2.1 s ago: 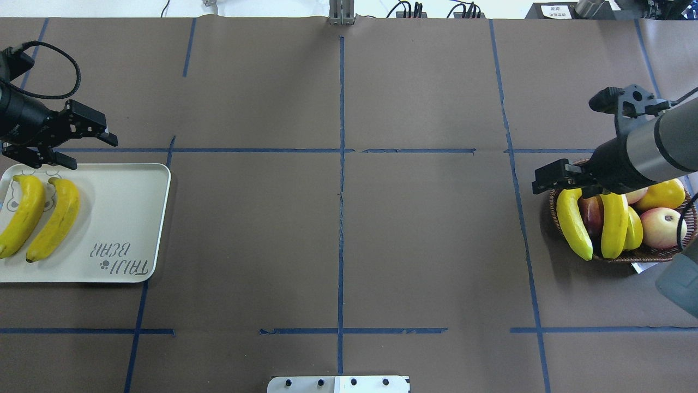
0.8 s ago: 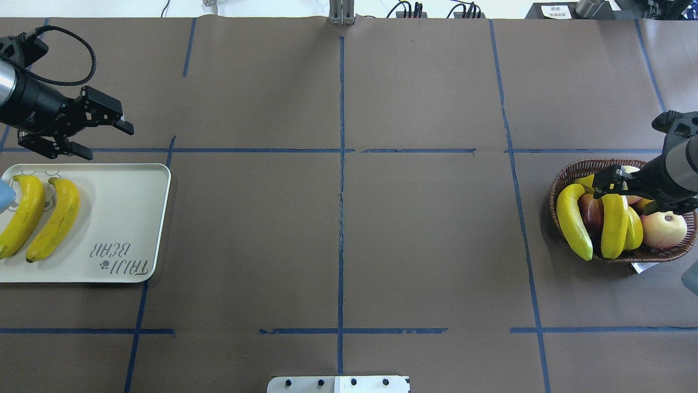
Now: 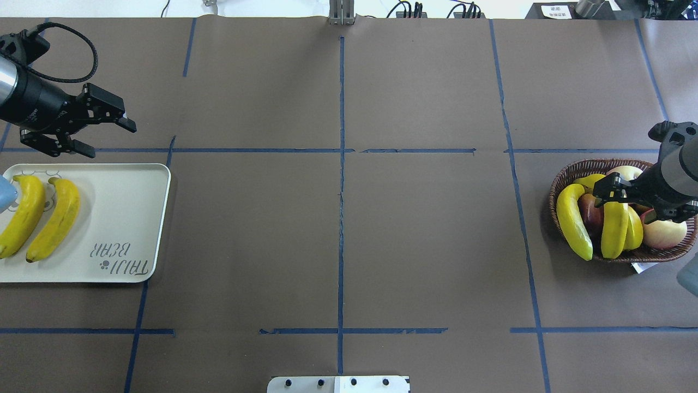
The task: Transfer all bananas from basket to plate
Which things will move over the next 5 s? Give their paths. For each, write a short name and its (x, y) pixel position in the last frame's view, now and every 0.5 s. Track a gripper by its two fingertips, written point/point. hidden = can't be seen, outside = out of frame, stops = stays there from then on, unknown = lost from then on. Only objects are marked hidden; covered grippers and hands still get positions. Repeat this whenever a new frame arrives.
thick yellow banana: (612, 215) (612, 215) (612, 215) (614, 214) (618, 199) (600, 143) (500, 136) (420, 165) (373, 190) (360, 198) (356, 200)
robot's left gripper: (95, 152)/(134, 129) (96, 152)/(135, 129) (97, 152)/(135, 129) (98, 150)/(137, 128) (101, 150)/(139, 128) (107, 146)/(146, 123) (160, 137)/(198, 111) (201, 131)/(237, 98) (273, 148)/(302, 109) (302, 159)/(332, 119) (319, 171)/(350, 133)
robot's right gripper: (597, 204)/(642, 219) (596, 211)/(641, 225) (594, 214)/(638, 228) (602, 218)/(624, 225) (605, 204)/(627, 211) (587, 148)/(608, 156) (488, 136)/(509, 142) (409, 173)/(431, 176) (358, 200)/(382, 202) (347, 207)/(370, 209) (343, 209)/(367, 210)

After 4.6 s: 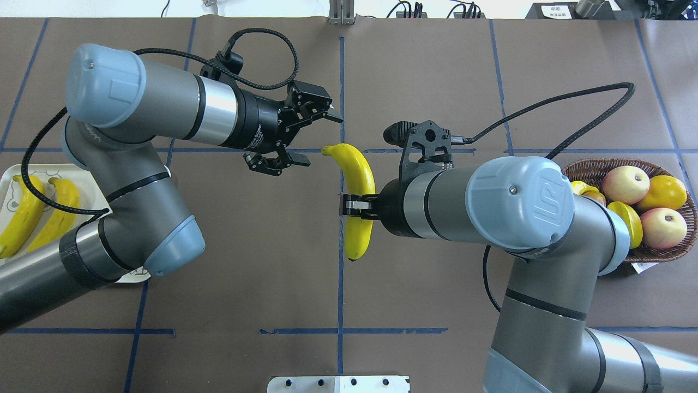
thick yellow banana: (358, 200) (355, 201) (354, 201) (354, 201) (354, 202) (321, 194) (280, 183) (239, 173) (185, 186) (130, 200) (84, 212)
robot's left gripper: (308, 160)/(338, 120) (323, 174)/(354, 137) (332, 181)/(364, 144) (338, 179)/(366, 147) (349, 172)/(363, 156) (348, 172)/(362, 156) (323, 163)/(337, 149) (240, 148)/(255, 136) (151, 159)/(168, 152) (99, 182)/(116, 177) (89, 189)/(107, 184)
robot's right gripper: (346, 208)/(370, 209) (343, 209)/(367, 211) (343, 209)/(367, 211) (343, 209)/(367, 211) (343, 210)/(366, 211) (335, 210)/(380, 213) (348, 209)/(398, 213) (388, 200)/(437, 205) (399, 204)/(447, 206) stops

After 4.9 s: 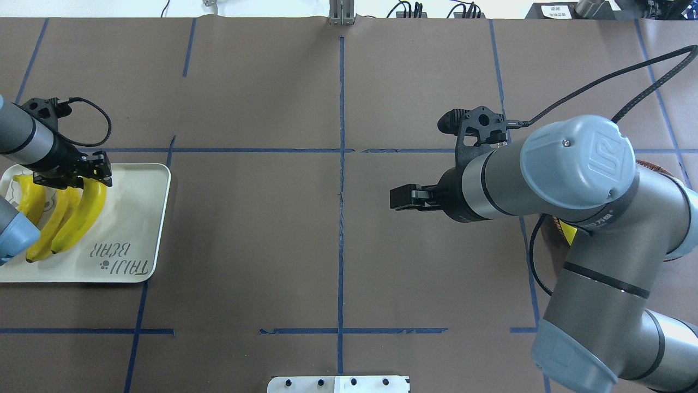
robot's left gripper: (91, 188)/(108, 183) (74, 192)/(103, 184) (72, 186)/(113, 175) (100, 171)/(141, 158) (127, 160)/(168, 145) (138, 164)/(180, 148) (153, 170)/(194, 153) stops
robot's right gripper: (398, 204)/(446, 206) (398, 205)/(446, 206) (403, 204)/(451, 206) (453, 214)/(500, 214) (512, 202)/(561, 204) (530, 209)/(577, 207) (539, 218)/(585, 212) (541, 225)/(586, 218) (549, 228)/(581, 223) (555, 229)/(583, 225) (556, 228)/(577, 224)

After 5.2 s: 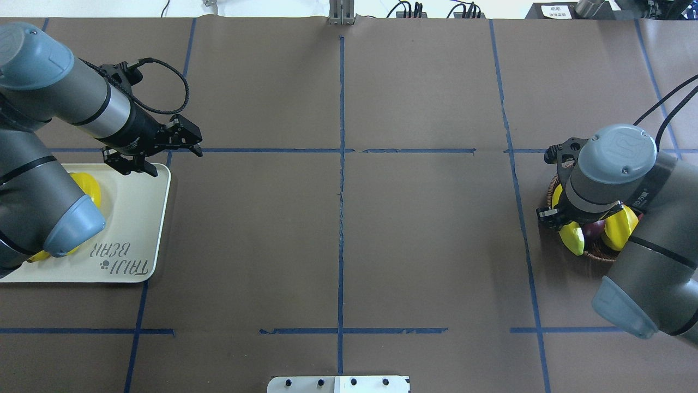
slender greenish-yellow banana: (566, 216) (538, 196) (493, 181) (418, 183) (366, 187) (343, 186) (333, 190) (329, 192) (326, 194) stops
robot's left gripper: (157, 171)/(199, 153) (160, 170)/(201, 152) (187, 160)/(226, 139) (229, 151)/(263, 120) (255, 150)/(283, 110) (291, 150)/(318, 103) (307, 158)/(332, 110) (314, 171)/(340, 124) (322, 165)/(340, 133) (327, 160)/(338, 139) (325, 161)/(337, 140)
robot's right gripper: (556, 226)/(577, 223) (549, 211)/(570, 208) (480, 190)/(501, 187) (399, 196)/(420, 196) (352, 198)/(373, 198) (331, 198)/(351, 197) (317, 206)/(337, 204) (315, 205)/(335, 204) (314, 206)/(335, 205) (314, 207)/(335, 206) (309, 207)/(355, 205)

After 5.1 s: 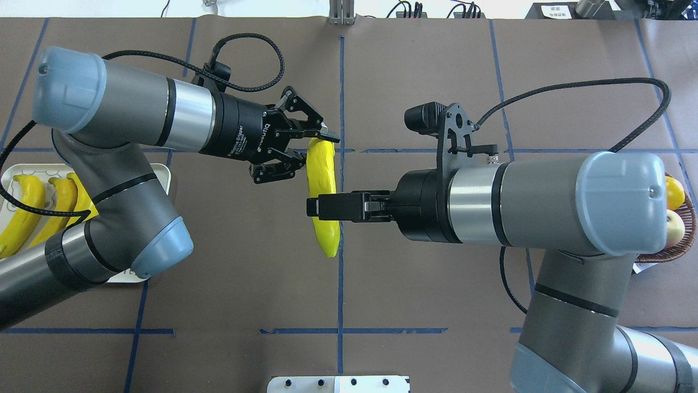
slender greenish-yellow banana: (323, 196) (278, 200) (227, 188) (160, 193) (124, 219) (121, 227) (126, 230) stops
robot's left gripper: (325, 161)/(336, 140) (289, 166)/(301, 149) (233, 153)/(247, 141) (167, 157)/(184, 151) (124, 187)/(143, 183) (112, 197)/(139, 193) (88, 190)/(135, 191) (12, 153)/(66, 163) outside outside outside
robot's right gripper: (309, 207)/(355, 205) (329, 203)/(374, 203) (374, 177)/(420, 182) (420, 164)/(468, 166) (427, 166)/(475, 167) (429, 165)/(476, 167) (466, 164)/(514, 162) (572, 151)/(618, 140) (697, 133)/outside outside outside

